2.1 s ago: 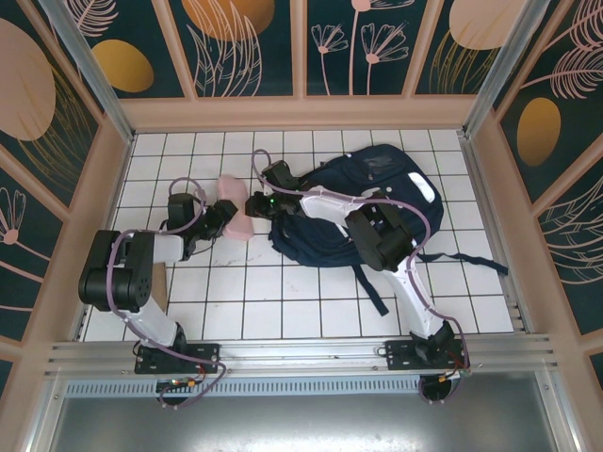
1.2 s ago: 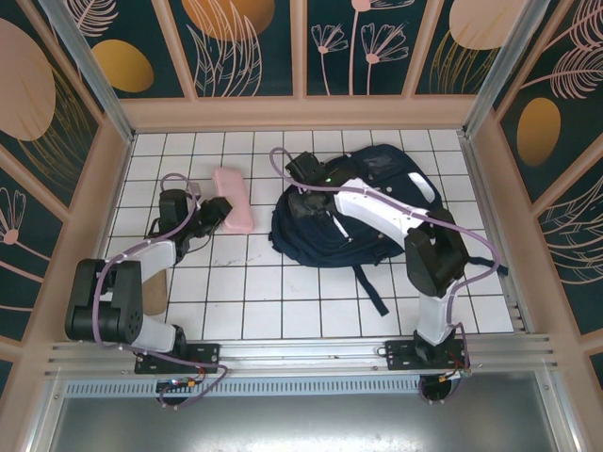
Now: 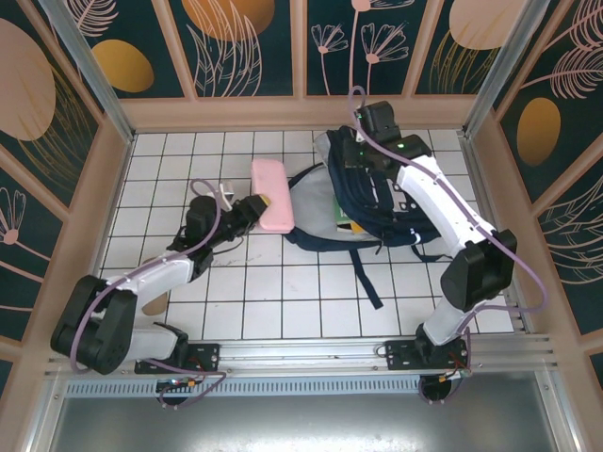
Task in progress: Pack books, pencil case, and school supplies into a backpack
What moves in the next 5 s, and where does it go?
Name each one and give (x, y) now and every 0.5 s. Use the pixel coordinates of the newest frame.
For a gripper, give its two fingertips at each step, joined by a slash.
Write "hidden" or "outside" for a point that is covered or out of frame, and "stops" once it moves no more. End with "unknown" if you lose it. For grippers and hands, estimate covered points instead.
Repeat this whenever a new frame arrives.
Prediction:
pink pencil case: (272, 195) (301, 194) (324, 208) (321, 210) stops
tan glasses case: (154, 286) (154, 286) (154, 286) (154, 286) (154, 286) (154, 286) (156, 285) (163, 278) (178, 271) stops
left gripper: (267, 199)/(268, 205) (298, 195)/(298, 202) (321, 208)/(320, 216) (297, 196)/(299, 207) (273, 185)/(277, 198) (194, 213)/(203, 230) (142, 253)/(166, 255) (147, 255)/(169, 253) (154, 247)/(172, 254) (184, 244)/(174, 280) (186, 252)/(173, 287)
right gripper: (344, 153)/(344, 158) (346, 153)/(346, 159) (345, 157)/(345, 163) (343, 158)/(343, 163) (341, 158)/(341, 164) (340, 158)/(340, 164) (339, 159)/(339, 165) (338, 160)/(338, 166) (337, 160)/(337, 166) (333, 162)/(333, 168) (332, 163)/(332, 169)

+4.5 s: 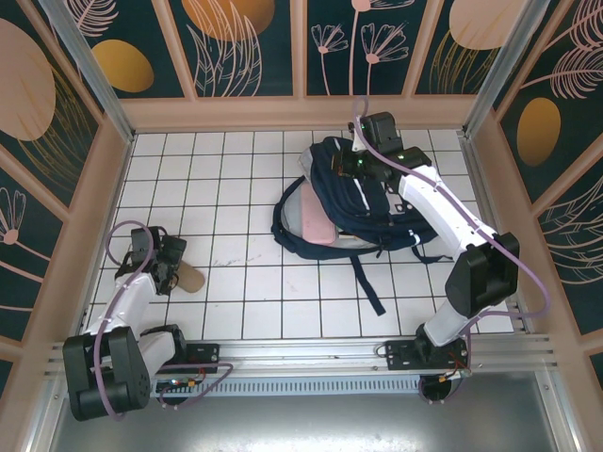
tan glasses case: (180, 272) (180, 274) (180, 275) (200, 254) (259, 218) (308, 204) (312, 207) (313, 207) hidden hidden hidden
left gripper: (184, 244)/(174, 280) (186, 252)/(173, 287) (187, 260)/(172, 295) (207, 241)/(195, 266) (266, 203)/(254, 222) (314, 188)/(303, 206) (315, 188)/(303, 207) (293, 173)/(295, 188) (299, 164)/(301, 178) (321, 159)/(320, 172) (322, 169)/(321, 180)
right gripper: (333, 162)/(333, 168) (332, 163)/(332, 169) (331, 164)/(331, 169) (332, 164)/(332, 169) (336, 163)/(336, 169) (339, 164)/(339, 169) (338, 165)/(338, 171) (338, 170)/(337, 179) (345, 186)/(344, 201) (361, 215)/(361, 228) (365, 233)/(367, 244)

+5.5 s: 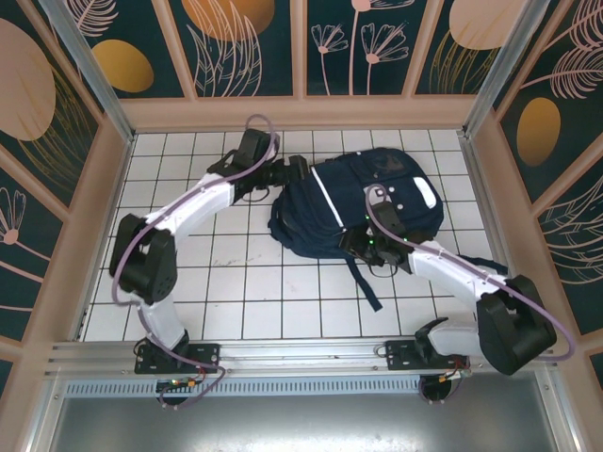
navy backpack: (356, 203) (358, 203) (358, 202) (356, 202) (356, 202) (356, 202) (356, 202) (357, 200) (361, 197) (365, 192) (366, 192)
left gripper: (303, 161)/(303, 176) (313, 211)/(311, 225) (337, 240)/(335, 252) (366, 264)/(363, 273) (374, 257)/(371, 264) (382, 254)/(380, 259) (364, 254)/(362, 259) (311, 248)/(309, 253) (298, 237)/(296, 242) (323, 239)/(321, 244) (335, 243)/(332, 248)
right gripper: (342, 238)/(344, 244) (356, 227)/(358, 236) (370, 230)/(374, 242) (383, 236)/(390, 252) (384, 241)/(388, 246) (386, 241)/(389, 245) (386, 239)/(389, 243) (391, 238)/(394, 241) (398, 220)/(401, 225) (394, 205)/(398, 213) (368, 218)/(373, 229)

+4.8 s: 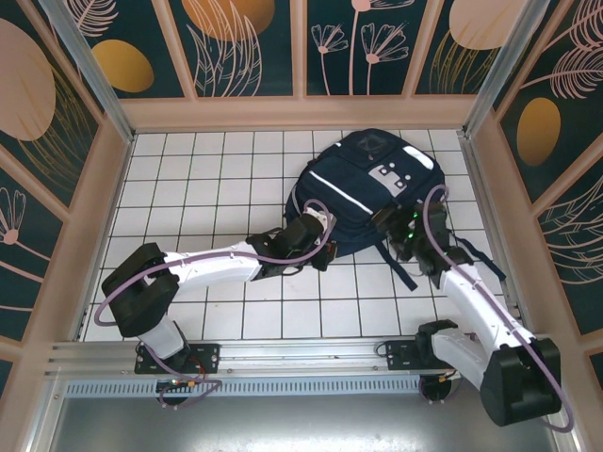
left gripper: (335, 243)/(333, 249) (334, 242)/(332, 248) (336, 242)/(334, 248) (351, 241)/(348, 248) (357, 240)/(354, 248) (367, 238)/(364, 247) (379, 235)/(377, 243) (377, 234)/(376, 238) (346, 226)/(345, 231) (323, 218)/(323, 223) (349, 225)/(347, 231)
right gripper: (375, 216)/(381, 228) (358, 221)/(363, 232) (346, 227)/(351, 235) (359, 232)/(363, 237) (369, 226)/(377, 244) (379, 225)/(384, 247) (383, 230)/(382, 243) (379, 230)/(381, 237) stops

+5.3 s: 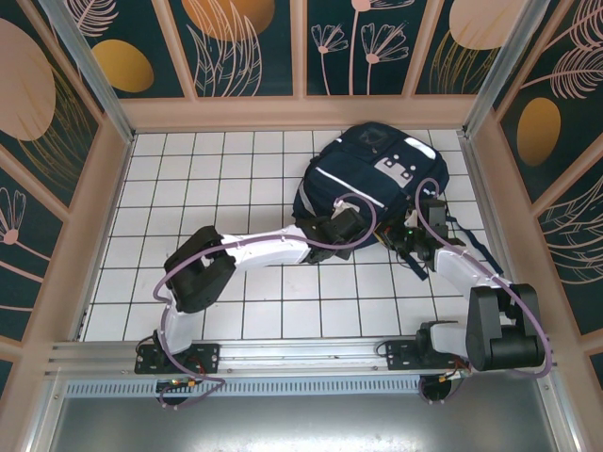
navy backpack: (370, 186) (369, 187) (368, 187) (368, 187) (369, 188) (369, 189) (362, 192) (359, 194) (360, 194) (361, 194) (356, 194)
left gripper: (365, 229)/(362, 235) (355, 229)/(352, 235) (344, 229)/(342, 234) (333, 226)/(331, 231) (317, 212)/(315, 217) (310, 206)/(309, 211) (344, 231)/(341, 237) (367, 248)/(364, 254) (377, 252)/(374, 257) (333, 226)/(331, 231) (310, 207)/(309, 212)
right gripper: (376, 229)/(379, 234) (375, 228)/(377, 233) (373, 228)/(376, 233) (373, 228)/(376, 233) (378, 229)/(381, 234) (383, 227)/(387, 232) (393, 213)/(397, 222) (393, 217)/(398, 226) (381, 248)/(383, 253) (392, 247)/(395, 251) (383, 239)/(386, 245)

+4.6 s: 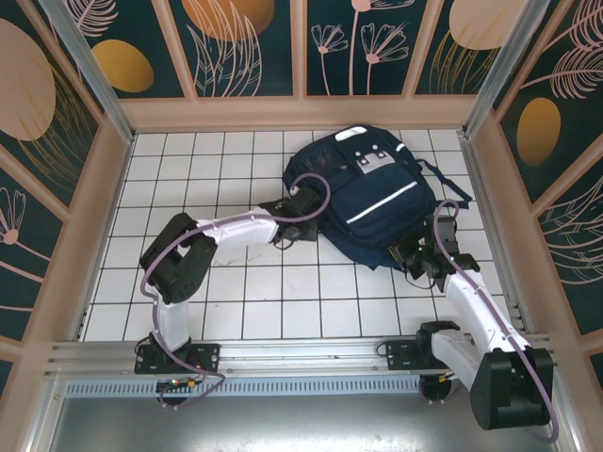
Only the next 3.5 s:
navy backpack: (361, 194) (355, 194) (331, 201) (324, 202) stops
left gripper: (323, 216)/(321, 220) (307, 205)/(306, 210) (282, 184)/(283, 198) (196, 186)/(224, 197) (150, 225)/(192, 209) (144, 228)/(189, 208) (145, 220)/(191, 203) (145, 216)/(192, 201)
right gripper: (392, 247)/(395, 251) (380, 237)/(384, 243) (378, 196)/(375, 209) (396, 192)/(415, 193) (406, 199)/(445, 210) (407, 202)/(451, 216) stops

